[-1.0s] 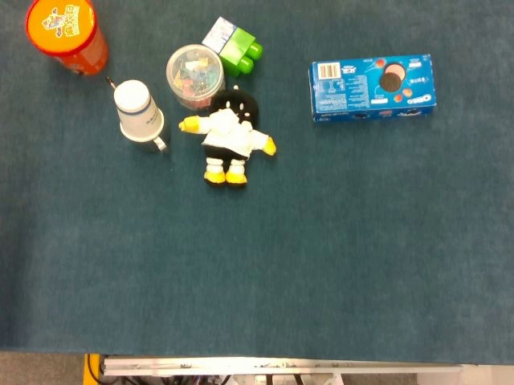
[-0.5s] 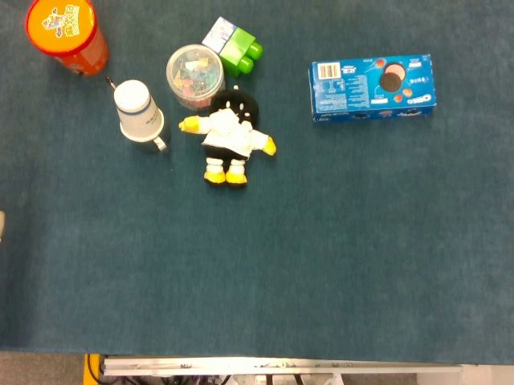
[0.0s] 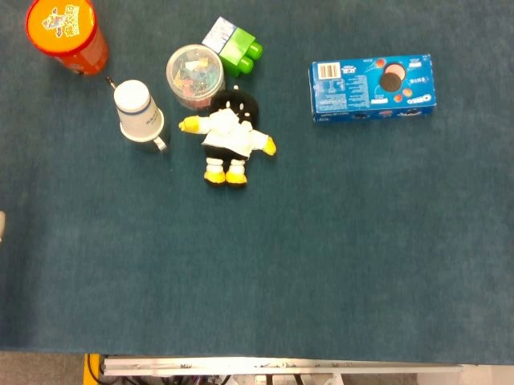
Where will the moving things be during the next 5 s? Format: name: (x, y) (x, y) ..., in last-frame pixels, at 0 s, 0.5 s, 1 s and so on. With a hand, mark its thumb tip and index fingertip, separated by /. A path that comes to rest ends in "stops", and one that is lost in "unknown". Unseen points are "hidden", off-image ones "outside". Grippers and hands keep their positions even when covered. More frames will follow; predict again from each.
right robot hand: outside (420, 215)/(389, 143) (325, 226)/(286, 149) (271, 218)/(232, 144) (249, 211)/(211, 142) (243, 213)/(201, 148) (236, 209)/(190, 145) (230, 205)/(181, 148) (248, 203)/(198, 147) (226, 201)/(178, 143) (243, 201)/(195, 144)

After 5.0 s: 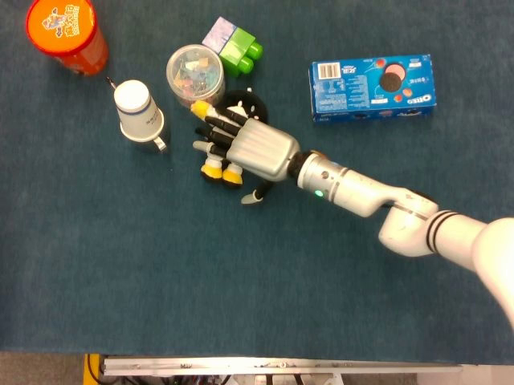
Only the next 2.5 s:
left robot hand: outside outside outside outside (1, 227)/(0, 158) (18, 223)/(7, 153)
right robot hand: (243, 201)/(195, 144) (226, 197)/(184, 133) (219, 203)/(189, 138) (247, 192)/(216, 121) (385, 169)/(355, 89) outside

